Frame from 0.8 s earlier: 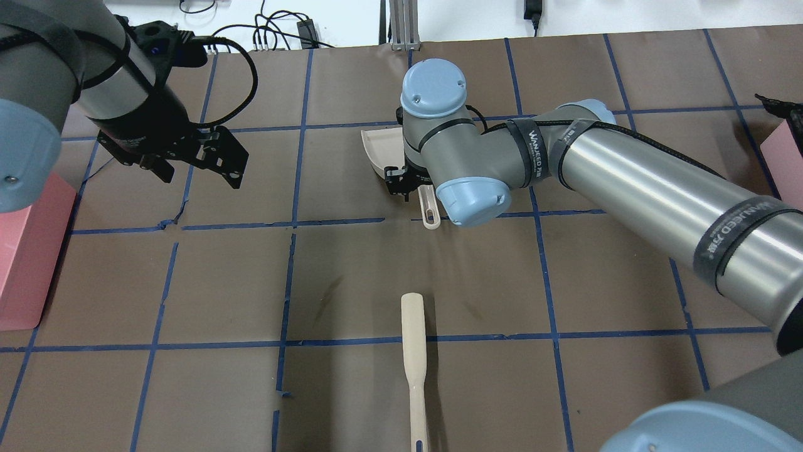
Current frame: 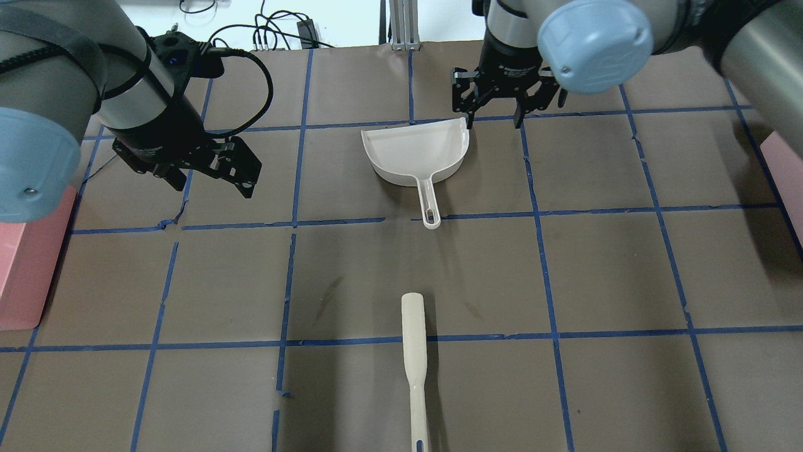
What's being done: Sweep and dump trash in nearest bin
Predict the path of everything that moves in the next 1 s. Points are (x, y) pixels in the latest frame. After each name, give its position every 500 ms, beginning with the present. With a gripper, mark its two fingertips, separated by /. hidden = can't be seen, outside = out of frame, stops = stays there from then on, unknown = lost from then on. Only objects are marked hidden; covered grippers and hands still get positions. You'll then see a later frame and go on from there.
robot's left gripper: (186, 187)/(248, 193) (180, 193)/(244, 200) (167, 203)/(234, 210)
robot's right gripper: (466, 127)/(510, 127) (508, 122)/(554, 121) (512, 125)/(559, 124)

